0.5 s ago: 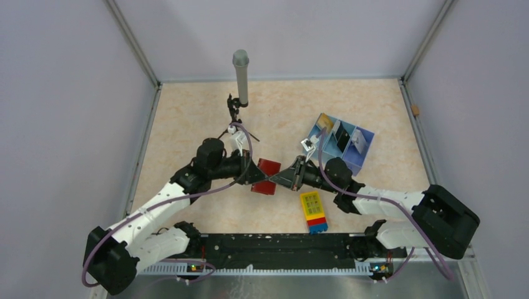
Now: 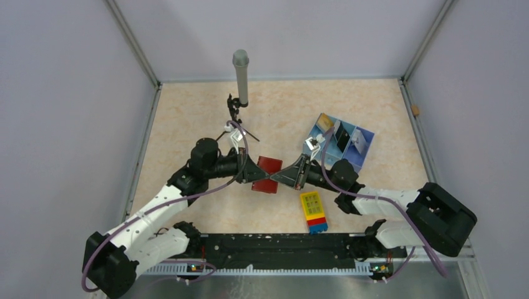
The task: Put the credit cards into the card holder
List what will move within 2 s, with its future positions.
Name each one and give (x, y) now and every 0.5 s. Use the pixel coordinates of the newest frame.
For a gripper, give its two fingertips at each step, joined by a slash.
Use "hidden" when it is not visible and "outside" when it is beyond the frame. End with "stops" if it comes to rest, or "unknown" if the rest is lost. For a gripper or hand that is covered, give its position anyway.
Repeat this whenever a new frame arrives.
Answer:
robot's left gripper: (270, 176)/(270, 176) (270, 174)/(270, 174) (268, 176)/(269, 176) (267, 171)/(273, 170) (221, 157)/(239, 148)
robot's right gripper: (270, 175)/(270, 175) (271, 173)/(271, 173) (285, 162)/(293, 160) (306, 155)/(316, 155) (329, 147)/(343, 149)

